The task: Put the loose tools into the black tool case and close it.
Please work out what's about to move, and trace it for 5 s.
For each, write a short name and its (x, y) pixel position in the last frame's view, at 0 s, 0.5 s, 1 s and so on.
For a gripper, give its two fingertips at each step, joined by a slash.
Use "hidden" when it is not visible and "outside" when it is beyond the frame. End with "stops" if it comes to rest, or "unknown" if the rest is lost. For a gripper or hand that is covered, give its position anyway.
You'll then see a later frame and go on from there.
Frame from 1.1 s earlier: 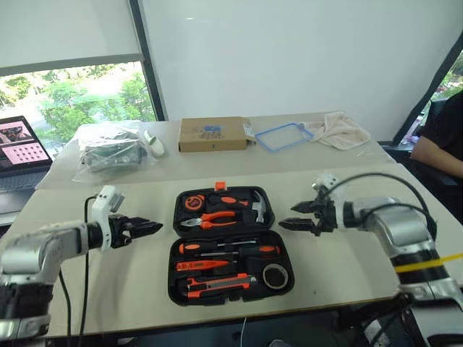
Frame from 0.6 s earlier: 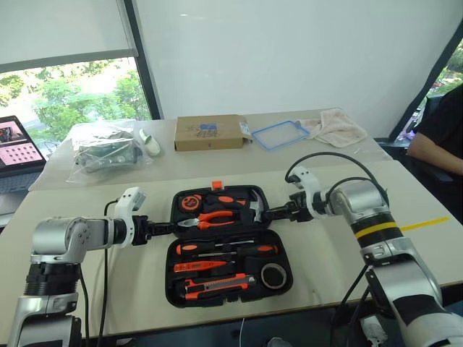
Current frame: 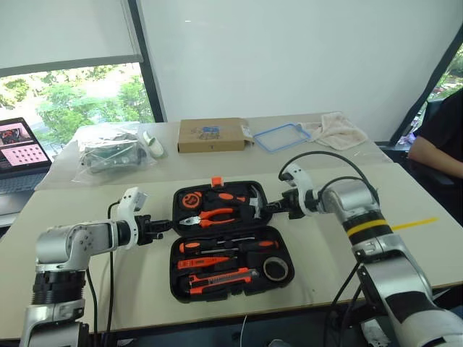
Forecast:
black tool case: (230, 242) (226, 228) (230, 258) (237, 265) (229, 263) (219, 254) (218, 249) (213, 250) stops
left gripper: (175, 223)/(172, 227) (170, 214)/(168, 218) (163, 244)/(167, 257) (147, 223)/(158, 238) (178, 236)/(176, 240) (169, 245)/(168, 250) (176, 220)/(175, 223) (204, 229)/(203, 232) (213, 232)/(213, 235) stops
right gripper: (263, 207)/(263, 210) (278, 201)/(277, 205) (290, 224)/(289, 243) (316, 260)/(315, 282) (284, 286)/(283, 288) (274, 242)/(274, 245) (284, 257)/(284, 259) (260, 268)/(259, 270) (245, 273)/(244, 275) (240, 274)/(239, 276) (238, 269)/(237, 271)

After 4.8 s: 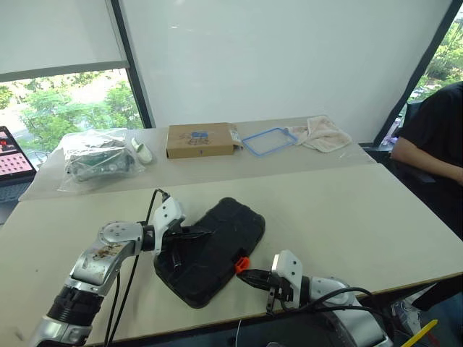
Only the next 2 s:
right gripper: (237, 273)/(237, 275) (238, 262)/(237, 265) (243, 265)/(243, 267) stops

